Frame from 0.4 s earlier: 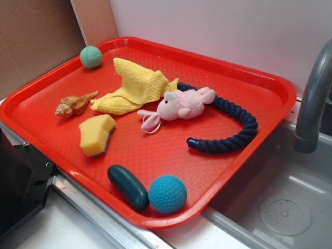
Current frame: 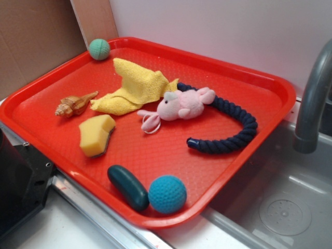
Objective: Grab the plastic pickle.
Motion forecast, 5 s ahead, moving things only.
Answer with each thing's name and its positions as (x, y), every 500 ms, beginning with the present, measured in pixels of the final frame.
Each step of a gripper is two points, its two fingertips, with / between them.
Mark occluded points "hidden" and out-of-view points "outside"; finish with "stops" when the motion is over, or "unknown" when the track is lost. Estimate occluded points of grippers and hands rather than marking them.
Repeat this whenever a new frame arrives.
dark green plastic pickle: (128, 187) (128, 187) (128, 187) (128, 187) (128, 187) (126, 186) (110, 176) (94, 166) (83, 162) stops
blue crocheted ball: (168, 194) (168, 194) (168, 194) (168, 194) (168, 194) (171, 190) (188, 168) (192, 158) (197, 158) (211, 155) (212, 157)
yellow sponge: (97, 135) (97, 135) (97, 135) (97, 135) (97, 135) (97, 135) (97, 135) (96, 133) (94, 130) stops
mint green ball: (99, 49) (112, 47) (125, 45) (128, 43) (129, 43) (129, 43) hidden hidden (129, 43) stops
robot's right gripper: outside (82, 57)/(89, 86) (109, 116)/(98, 153) (122, 135)/(111, 172) (126, 142)/(113, 179) (152, 159)/(130, 197) (170, 156)/(150, 192) (140, 148)/(126, 183) (96, 120)/(83, 156) (95, 138)/(75, 171) (113, 143)/(93, 173)

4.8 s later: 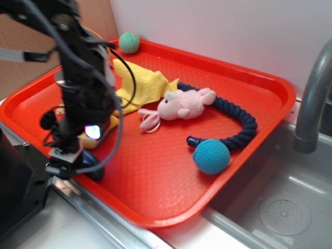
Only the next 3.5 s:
dark green plastic pickle: (82, 162) (85, 157) (88, 152) (91, 146) (91, 142) (91, 118) (92, 80) (93, 49)
yellow sponge: (96, 130) (95, 127) (93, 123) (92, 120) (90, 114) (90, 111) stops
robot's right gripper: (104, 142)/(83, 173) (125, 140)/(108, 170) (130, 129)/(114, 163) (101, 136)/(90, 169) (106, 138)/(98, 169) (111, 144)/(106, 167) (114, 123)/(113, 142) (98, 38)/(111, 46)

